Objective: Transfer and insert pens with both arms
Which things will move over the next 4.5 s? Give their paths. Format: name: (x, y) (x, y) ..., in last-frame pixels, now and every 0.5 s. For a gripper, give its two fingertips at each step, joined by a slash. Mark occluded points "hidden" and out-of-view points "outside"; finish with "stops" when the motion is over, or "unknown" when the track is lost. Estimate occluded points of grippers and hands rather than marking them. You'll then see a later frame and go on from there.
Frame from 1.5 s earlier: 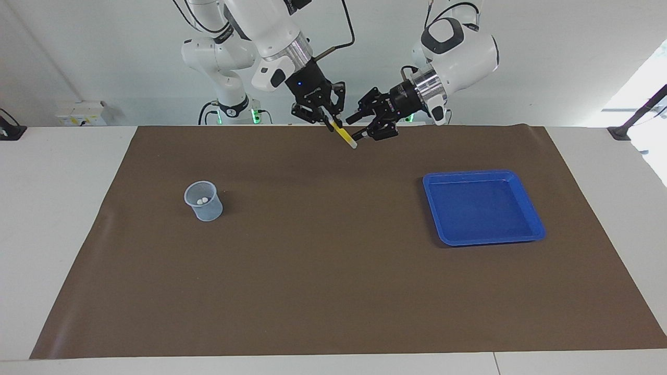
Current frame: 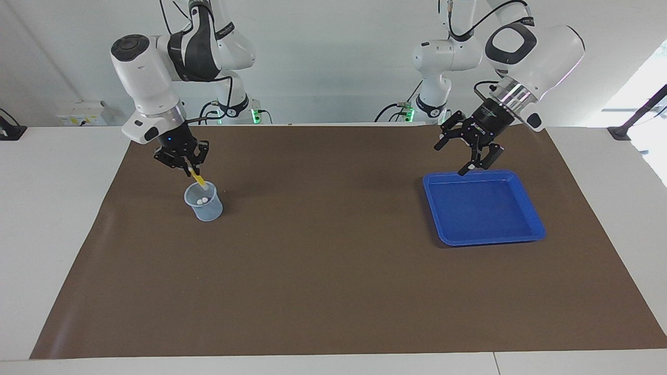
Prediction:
yellow pen with white cap: (196, 175) (193, 181) (194, 187) (198, 195) (205, 207) stops
robot's left gripper: (460, 174)/(437, 151) (469, 178)/(446, 157) (471, 182)/(457, 162) (503, 169)/(512, 152) (499, 156)/(527, 148) (487, 152)/(518, 147) (490, 145)/(524, 143) stops
robot's right gripper: (189, 175)/(196, 174) (184, 180)/(191, 179) (186, 186)/(193, 185) (191, 190)/(197, 188) (175, 191)/(205, 186) (153, 180)/(188, 177) (137, 155)/(175, 153) (135, 148)/(174, 148) (140, 150)/(178, 150) (144, 149)/(182, 149)

